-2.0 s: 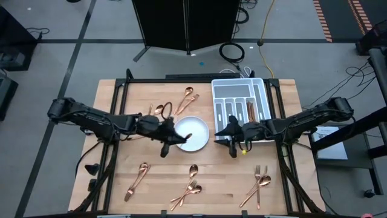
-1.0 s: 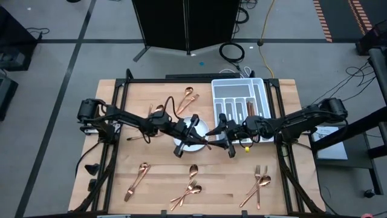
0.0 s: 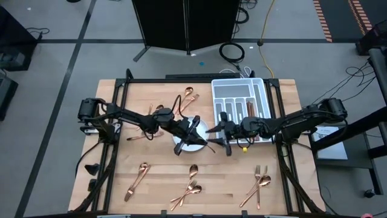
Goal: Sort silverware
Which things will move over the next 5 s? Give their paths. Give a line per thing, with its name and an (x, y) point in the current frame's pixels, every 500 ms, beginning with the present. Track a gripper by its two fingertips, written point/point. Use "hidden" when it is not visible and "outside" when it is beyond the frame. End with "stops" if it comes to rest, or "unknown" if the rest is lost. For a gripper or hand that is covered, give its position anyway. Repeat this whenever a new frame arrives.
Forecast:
small copper spoon: (207, 145) (207, 134) (207, 130) (209, 124) (227, 119) (244, 117) (243, 118) stops
robot's left gripper: (206, 144)/(206, 144) (207, 132)/(207, 132) (207, 131)/(207, 131) (208, 127)/(208, 128) (199, 129)/(198, 134) (190, 120)/(189, 125) (189, 121)/(188, 126) (189, 121)/(188, 126) (189, 121)/(188, 126) (180, 109)/(181, 113) (154, 109)/(157, 112)
robot's right gripper: (206, 139)/(205, 132) (212, 137)/(212, 130) (207, 135)/(207, 129) (208, 129)/(208, 129) (232, 114)/(232, 114) (245, 122)/(245, 122) (243, 123)/(243, 123) (242, 122)/(243, 122) (246, 114)/(249, 113) (239, 115)/(242, 114) (227, 119)/(229, 117)

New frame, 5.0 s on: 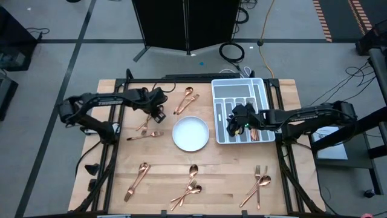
large copper spoon: (150, 117) (150, 117) (153, 114) (156, 110) (169, 108) (197, 108) (229, 111) (239, 116) (240, 118) (240, 120) (240, 121)
robot's left gripper: (154, 109)/(157, 112) (152, 114)/(154, 117) (149, 116)/(151, 119) (152, 117)/(152, 117) (164, 106)/(164, 106) (197, 108)/(197, 108) (230, 113)/(230, 113) (244, 117)/(244, 117) (240, 118)/(241, 118) (240, 116)/(243, 116) (238, 113)/(240, 114)
robot's right gripper: (227, 119)/(229, 117) (227, 120)/(229, 117) (226, 120)/(229, 118) (226, 127)/(228, 125) (233, 130)/(235, 128) (240, 140)/(241, 137) (242, 136)/(243, 133) stops

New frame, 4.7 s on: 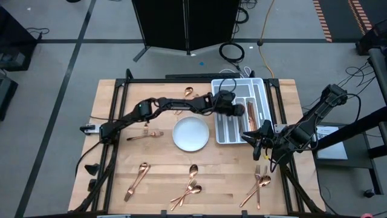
robot's left gripper: (242, 112)/(244, 112) (237, 108)/(239, 108) (214, 71)/(215, 72) (187, 87)/(188, 89) (179, 100)/(180, 101) (181, 104)/(182, 106) (183, 106)/(183, 108) (184, 110)/(184, 112) (184, 111)/(184, 112) (183, 129)/(183, 131) (179, 171)/(179, 173)
robot's right gripper: (242, 136)/(244, 133) (245, 132)/(247, 130) (245, 121)/(248, 120) (241, 120)/(243, 118) (239, 122)/(242, 121) (242, 120)/(242, 120) (240, 117)/(240, 117) (241, 120)/(241, 120) (239, 121)/(242, 121) (234, 118)/(237, 117) (227, 135)/(230, 133)

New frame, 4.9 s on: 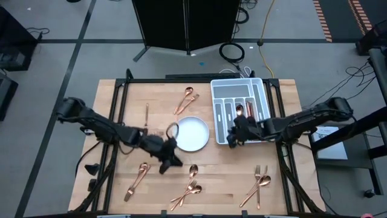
large copper spoon: (138, 177) (138, 177) (138, 177) (138, 177) (139, 177) (139, 177) (139, 177) (139, 177) (140, 175) (155, 165) (192, 141)
robot's left gripper: (182, 166)/(182, 167) (146, 180)/(147, 181) (138, 174)/(139, 176) (138, 174)/(139, 175) (137, 173)/(139, 175) (136, 170)/(137, 172) (140, 174)/(141, 175) (138, 173)/(141, 177) (138, 174)/(139, 174) (152, 165)/(152, 165) (196, 136)/(196, 136)
robot's right gripper: (228, 131)/(231, 128) (229, 148)/(231, 145) (223, 160)/(225, 157) (221, 161)/(223, 159) (221, 161)/(223, 159) (221, 161)/(223, 159) (221, 161)/(223, 159) (221, 161)/(223, 158) (221, 161)/(223, 158) (221, 161)/(223, 158) (230, 148)/(233, 145)

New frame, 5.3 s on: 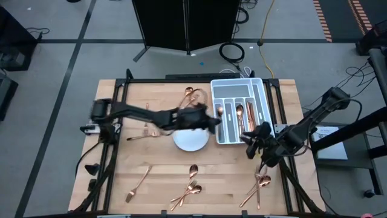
large copper spoon: (220, 122) (236, 112) (244, 114) (245, 124) (249, 122) (252, 124) (252, 123) (253, 131) (254, 144) (250, 153) (241, 158)
robot's left gripper: (222, 120)/(222, 120) (242, 111)/(242, 111) (249, 116)/(249, 116) (246, 128)/(246, 128) (251, 127)/(251, 127) (254, 128)/(254, 128) (254, 125)/(254, 125) (252, 129)/(252, 130) (250, 141)/(245, 148) (248, 150)/(242, 157) (242, 158)/(236, 164)
robot's right gripper: (241, 136)/(243, 133) (247, 126)/(250, 123) (249, 131)/(251, 127) (257, 136)/(257, 131) (257, 136)/(256, 131) (254, 135)/(253, 131) (249, 126)/(250, 122) (250, 129)/(250, 129) (255, 151)/(255, 151) (246, 158)/(246, 158) (239, 164)/(239, 164)

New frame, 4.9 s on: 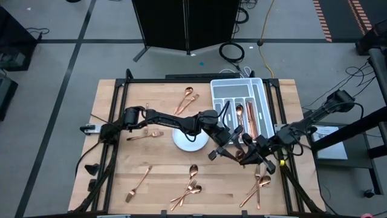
large copper spoon: (241, 158) (240, 160) (238, 161) (237, 160) (236, 150) (237, 141) (240, 132) (244, 124) (243, 124) (243, 121) (241, 117)
robot's left gripper: (245, 157)/(238, 163) (237, 159)/(231, 163) (236, 157)/(231, 161) (233, 158)/(228, 161) (239, 146)/(236, 148) (243, 125)/(242, 128) (246, 108)/(247, 111) (249, 122)/(249, 126) (247, 128)/(246, 130) (247, 125)/(247, 127) (247, 124)/(247, 124)
robot's right gripper: (240, 163)/(240, 163) (237, 165)/(237, 165) (236, 164)/(236, 164) (237, 168)/(237, 168) (235, 152)/(235, 152) (239, 139)/(239, 139) (248, 117)/(248, 117) (239, 122)/(239, 122) (240, 127)/(240, 127) (240, 124)/(240, 124) (240, 124)/(241, 123)

